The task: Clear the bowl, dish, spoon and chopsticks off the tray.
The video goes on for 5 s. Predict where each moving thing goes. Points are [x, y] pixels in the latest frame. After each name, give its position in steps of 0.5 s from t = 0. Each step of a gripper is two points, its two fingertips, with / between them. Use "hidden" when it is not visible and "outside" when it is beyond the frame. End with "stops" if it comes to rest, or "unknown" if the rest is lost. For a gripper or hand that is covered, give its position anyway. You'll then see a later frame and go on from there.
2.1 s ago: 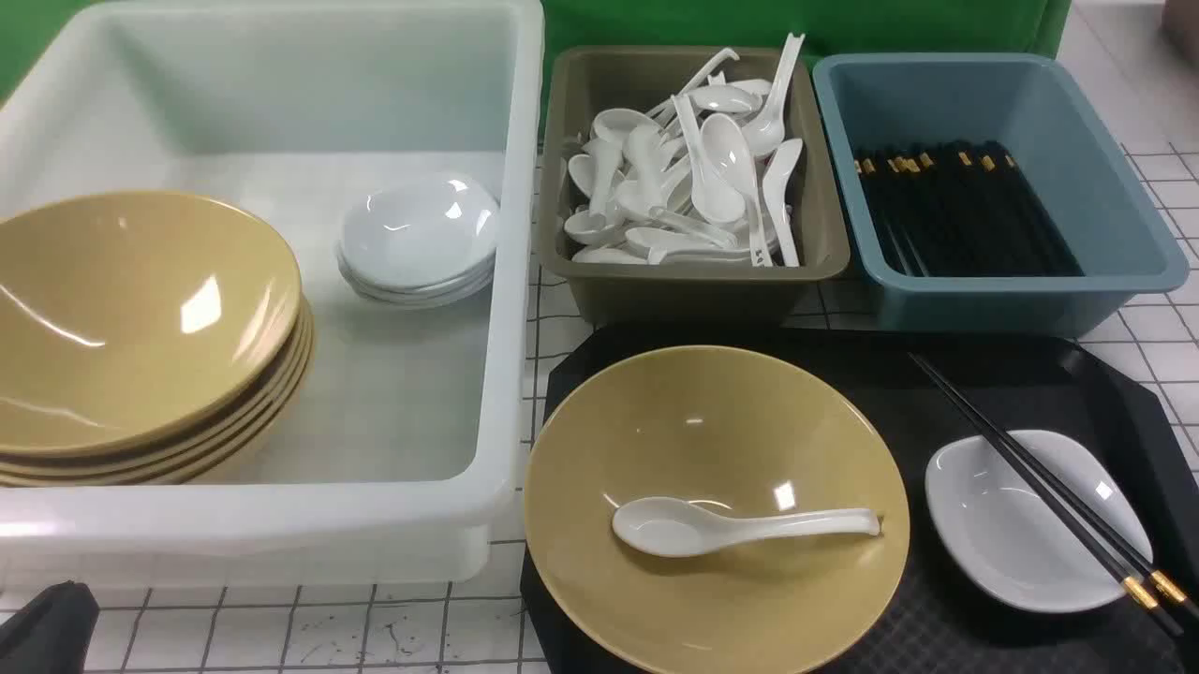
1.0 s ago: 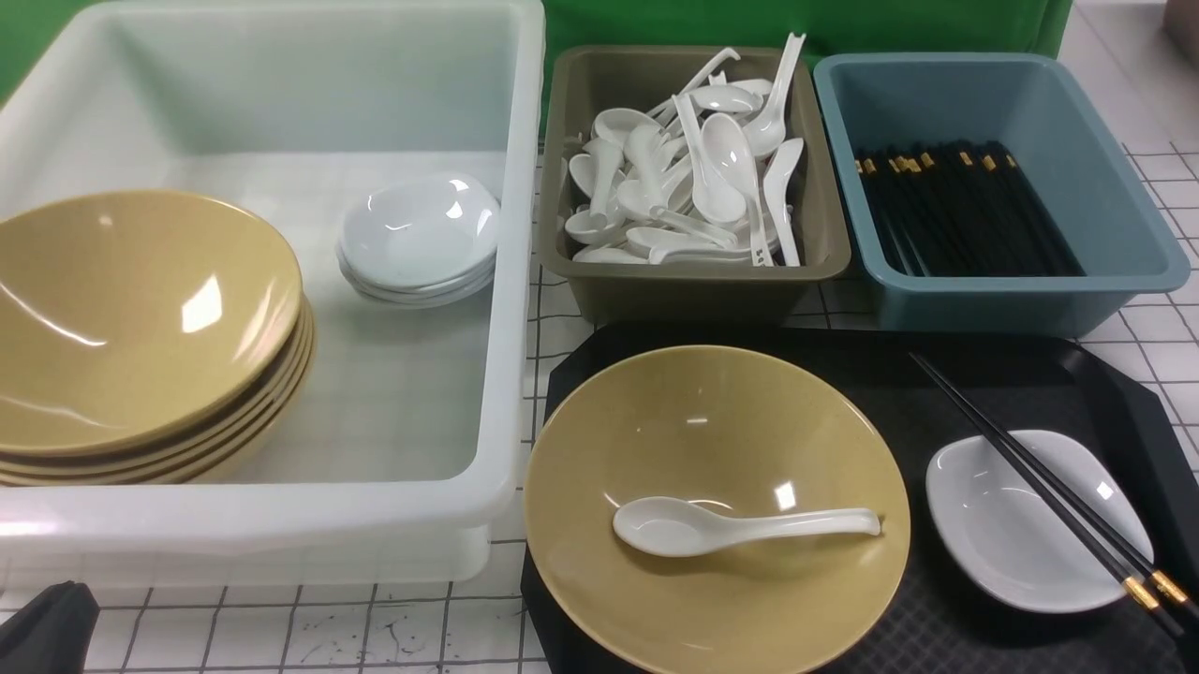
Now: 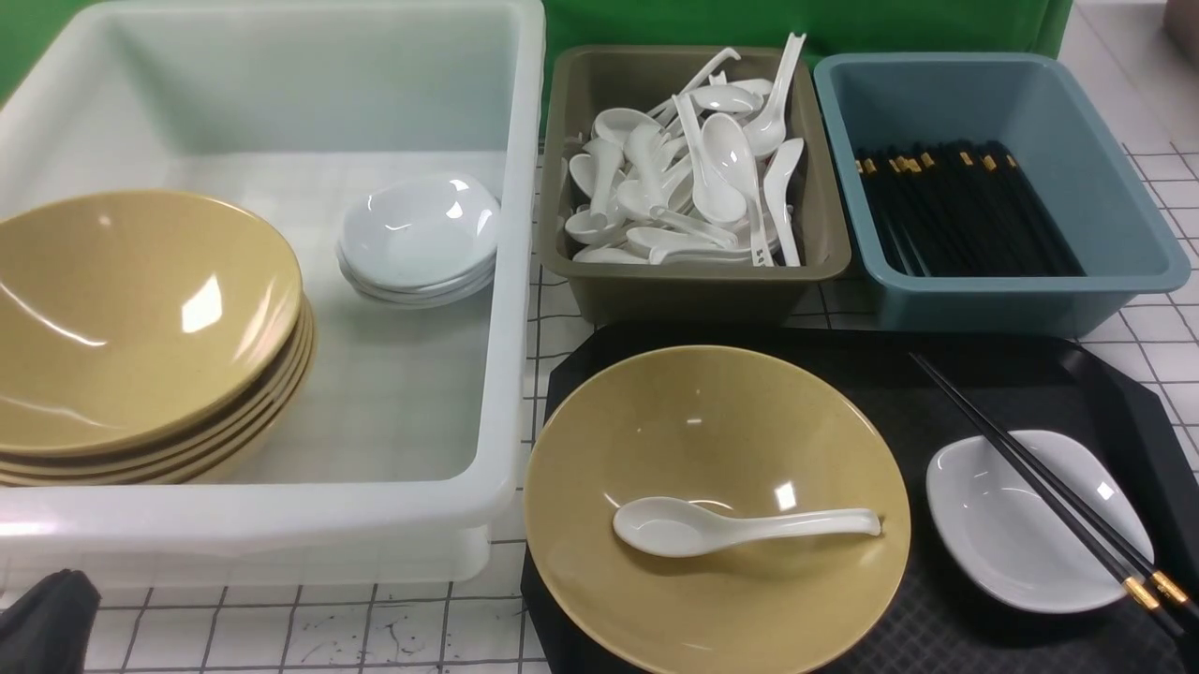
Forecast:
black chopsticks: [1060, 498] [1060, 498] [1060, 498] [1060, 498] [1060, 498] [1057, 441] [1048, 298] [1040, 155] [1011, 136] [969, 201] [961, 213]
robot's left gripper: [75, 595]/[75, 595] [131, 561]/[131, 561] [80, 478]/[80, 478] [167, 452]/[167, 452] [563, 495]/[563, 495] [612, 530]/[612, 530] [618, 514]/[618, 514] [765, 215]/[765, 215] [746, 79]/[746, 79] [657, 100]/[657, 100] [411, 394]/[412, 394]
robot's right gripper: outside outside outside [1183, 472]/[1189, 468] [1072, 513]/[1128, 471] [1045, 521]/[1101, 486] [1073, 528]/[1093, 516] [1078, 219]/[1105, 209] [929, 96]/[951, 92] [925, 224]/[975, 206] [809, 346]/[839, 295]

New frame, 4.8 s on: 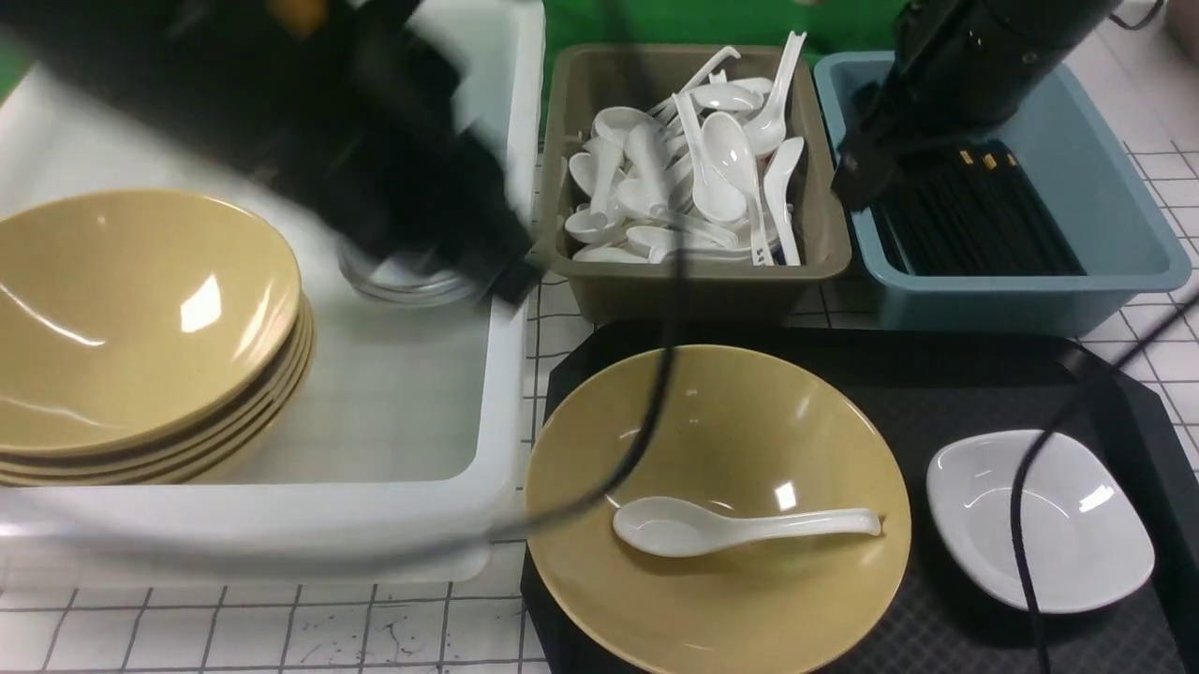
white soup spoon: [736, 526] [736, 526] [733, 513] [719, 319] [723, 118] [739, 183] [740, 187] [740, 187] [740, 187] hidden hidden
large tan bowl: [717, 509] [717, 509] [717, 509] [717, 509] [717, 509] [717, 509] [717, 509] [738, 502] [627, 445] [298, 322] [86, 253]
robot's left gripper: [508, 245]/[508, 245] [393, 517]/[393, 517] [400, 552]/[400, 552] [385, 291]/[385, 291] [478, 232]/[478, 232] [545, 212]/[545, 212] [638, 309]/[678, 350] [633, 405]/[664, 431] [644, 304]/[647, 305] [92, 164]/[95, 164] outside
robot's right gripper: [842, 202]/[888, 170] [803, 568]/[796, 500] [782, 570]/[772, 512] [757, 388]/[758, 367] [728, 114]/[748, 101] [780, 132]/[821, 103] [969, 269]/[973, 265] [1071, 311]/[1075, 306] [1049, 208]/[1054, 202] [758, 136]/[762, 127] [652, 232]/[656, 223]

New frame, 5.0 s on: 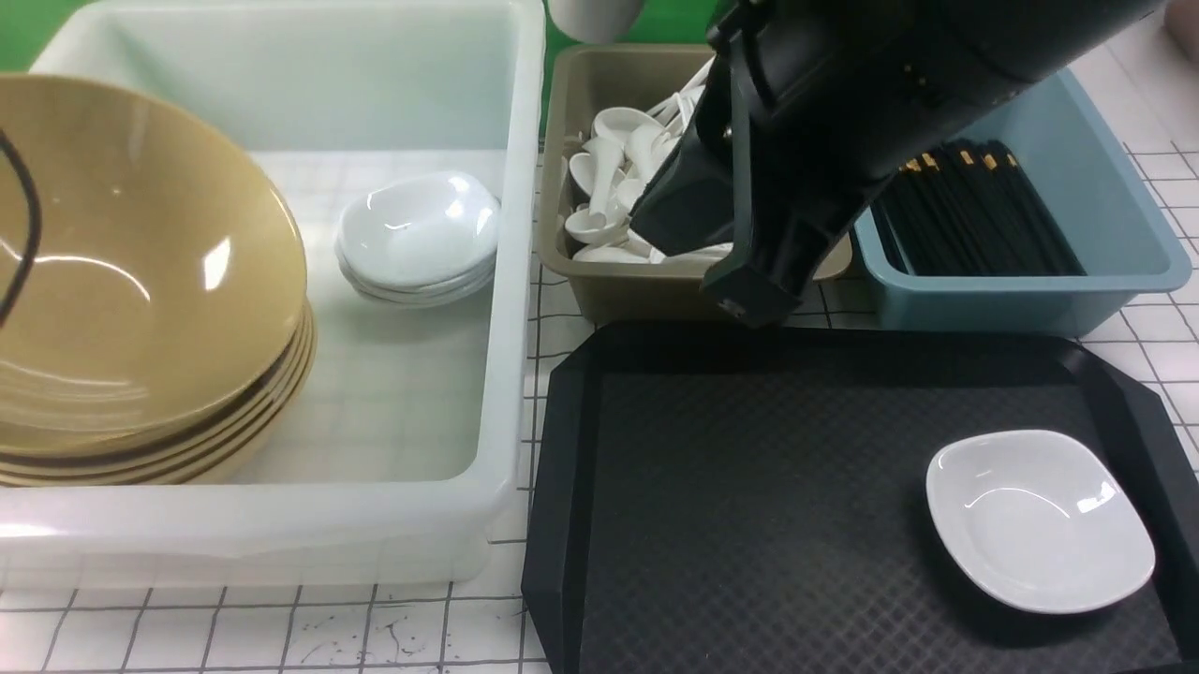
large tan bowl: [86, 253] [105, 298] [97, 305] stops
small white dish: [1040, 520] [1040, 520] [1040, 520] [1040, 520] [1042, 522] [922, 428] [613, 186] [408, 87] [393, 179] [413, 220] [414, 223]
robot's left gripper: outside outside/[5, 309] outside [619, 299]/[706, 333] [934, 411]/[1017, 457] [983, 481]/[994, 488] [703, 137]/[705, 138] [267, 30]/[270, 30] [352, 185]/[355, 185] [309, 150]/[361, 156] outside
robot's right gripper: [652, 232]/[656, 223] [657, 244]/[661, 234] [746, 219]/[750, 210] [1109, 327]/[1117, 318] outside outside [995, 200]/[1002, 191] [719, 161]/[725, 153] [679, 208]/[684, 200] [713, 216]/[718, 208] [812, 220]/[817, 211]

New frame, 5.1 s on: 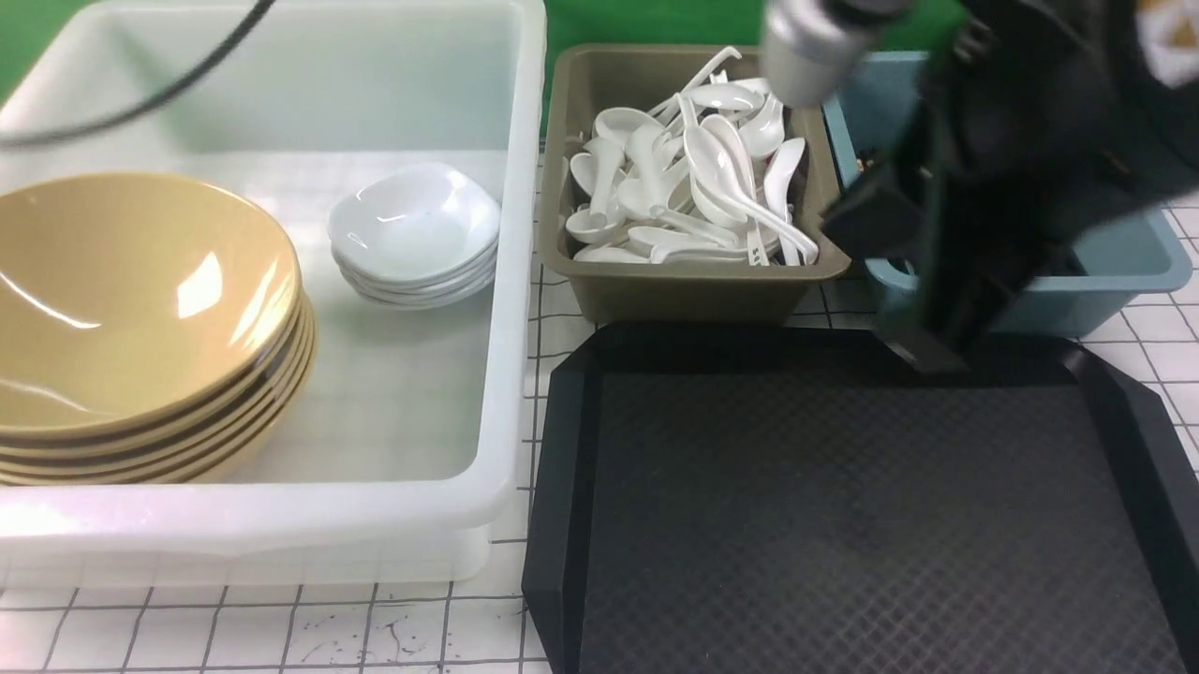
robot's left gripper: outside outside outside outside outside outside outside outside outside [76, 603]/[76, 603] [78, 606]/[78, 606]
robot's right gripper: [844, 235]/[850, 226] [977, 313]/[985, 302] [1076, 258]/[1086, 245] [1057, 283]/[1069, 267] outside outside outside stops

